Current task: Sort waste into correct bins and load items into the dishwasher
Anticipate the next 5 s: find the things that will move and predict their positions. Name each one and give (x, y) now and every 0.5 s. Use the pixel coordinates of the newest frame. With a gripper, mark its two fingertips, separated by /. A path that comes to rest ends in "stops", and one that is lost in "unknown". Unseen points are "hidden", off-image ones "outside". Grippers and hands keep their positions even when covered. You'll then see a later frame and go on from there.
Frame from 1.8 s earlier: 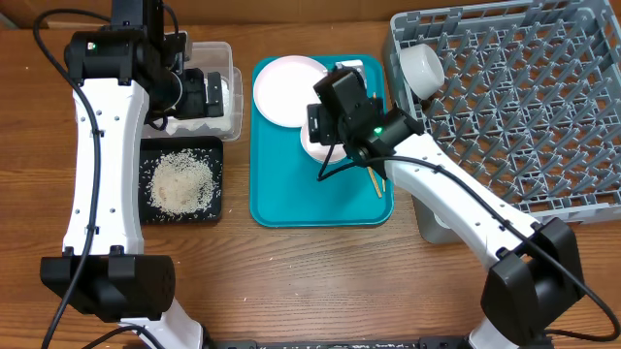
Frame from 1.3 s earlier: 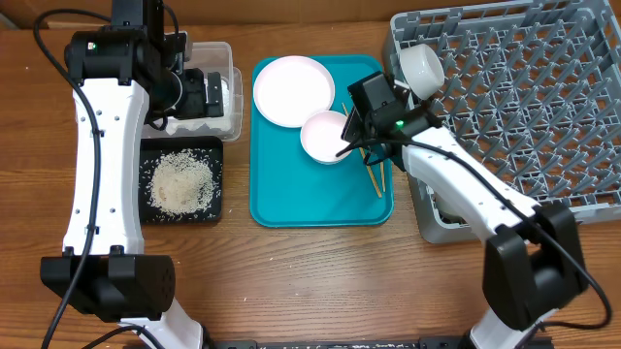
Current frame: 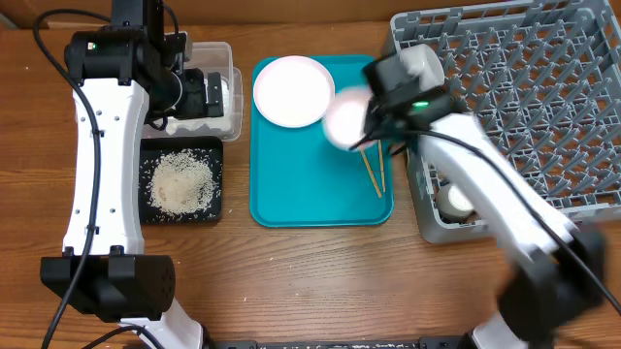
small pink bowl: (350, 117) (504, 54) (478, 95) (464, 105) (448, 124) (438, 139) stops
pink plate: (294, 91) (294, 91) (294, 91) (294, 91) (294, 91) (294, 91) (294, 91) (294, 91) (301, 106) (322, 91) (409, 32)
robot's right gripper: (396, 115)/(396, 115) (528, 72)/(528, 72) (492, 96)/(492, 96) (480, 107)/(480, 107) (438, 118)/(462, 111) (353, 84)/(396, 77) (309, 97)/(334, 105) (316, 120)/(334, 128) (332, 135)/(333, 135) (365, 91)/(365, 91) (524, 6)/(524, 6)

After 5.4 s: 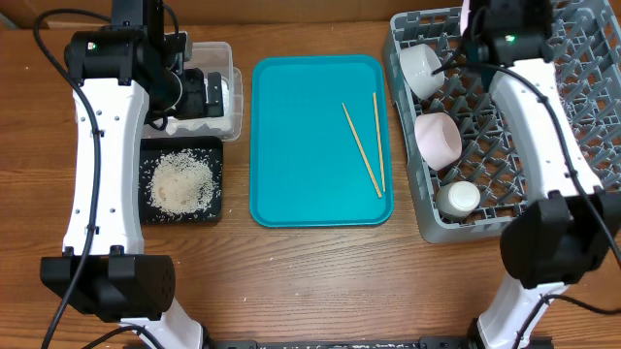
pink plate: (485, 29) (484, 51) (481, 55) (481, 55) (481, 55) (481, 55) (481, 55) (481, 55) (481, 55) (479, 54) (471, 46)
wooden chopstick: (362, 150) (362, 150) (362, 150) (362, 150) (362, 150) (362, 150) (360, 148) (375, 134) (458, 105) (498, 132) (499, 130)
robot's right gripper: (537, 14)/(537, 14) (516, 40)/(520, 39) (467, 56)/(521, 50) (365, 85)/(398, 81) (359, 149)/(377, 144) (365, 173)/(381, 169) (374, 177)/(375, 176) (367, 154)/(367, 154) (471, 138)/(471, 138) (509, 164)/(509, 164) (505, 163)/(505, 163)

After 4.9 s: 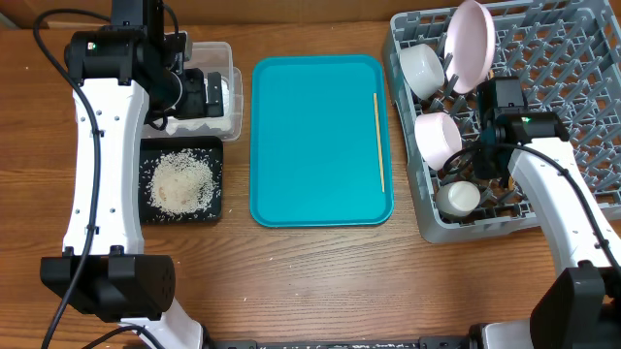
wooden chopstick: (500, 130) (498, 132) (471, 147) (468, 157) hidden (468, 157) (468, 157) (468, 157) hidden (468, 157) (468, 157)
wooden chopstick: (379, 142) (379, 142) (379, 142) (379, 142) (379, 142) (379, 142) (374, 142) (362, 142) (363, 144) (376, 142) (376, 142)
robot's right gripper: (506, 163)/(506, 163) (503, 165)/(506, 164) (467, 155)/(520, 145) (369, 91)/(404, 86) (345, 142)/(379, 135) (355, 159)/(385, 152) (354, 162)/(378, 157) (363, 161)/(363, 161) (348, 115)/(365, 112) (353, 152)/(369, 147) (357, 148)/(374, 141)

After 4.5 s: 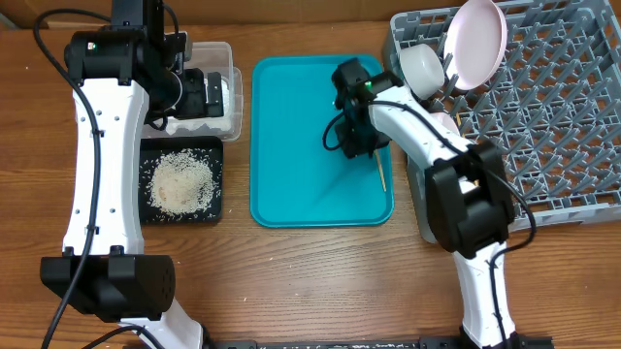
wooden chopstick: (376, 142) (376, 142) (377, 142) (377, 142) (373, 145) (372, 154) (387, 104) (467, 110) (491, 136) (480, 148) (480, 148)
robot's right gripper: (353, 152)/(369, 147) (357, 148)/(374, 141) (366, 135)/(385, 129) (364, 139)/(377, 135) (367, 145)/(379, 141) (371, 148)/(372, 148) (385, 102)/(385, 102) (480, 107)/(480, 107) (498, 135)/(512, 134) (476, 131)/(507, 130) (452, 101)/(504, 98)

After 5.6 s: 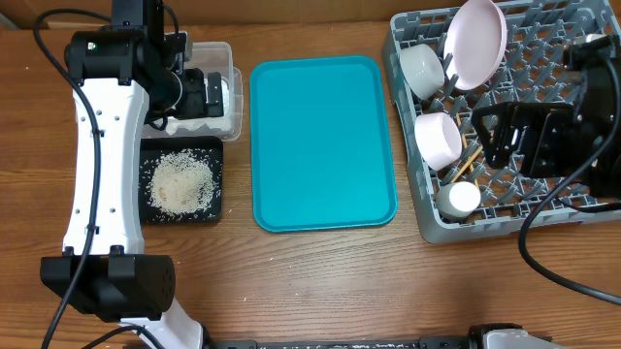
robot's left gripper: (170, 115)/(222, 107) (170, 115)/(222, 107) (170, 115)/(222, 107) (170, 115)/(222, 107) (170, 115)/(222, 107) (170, 115)/(222, 107) (170, 115)/(222, 107) (145, 105)/(203, 98) (132, 84)/(198, 84) (184, 174)/(235, 182) (192, 203)/(241, 211)
robot's right gripper: (475, 118)/(540, 119) (484, 105)/(552, 104) (459, 166)/(516, 156) (441, 192)/(492, 180) (431, 204)/(478, 193) stops

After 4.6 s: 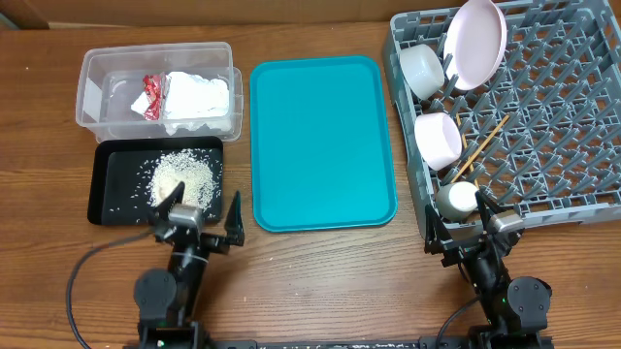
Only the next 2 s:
robot's left gripper: (186, 184)/(237, 192) (189, 204)/(239, 211) stops

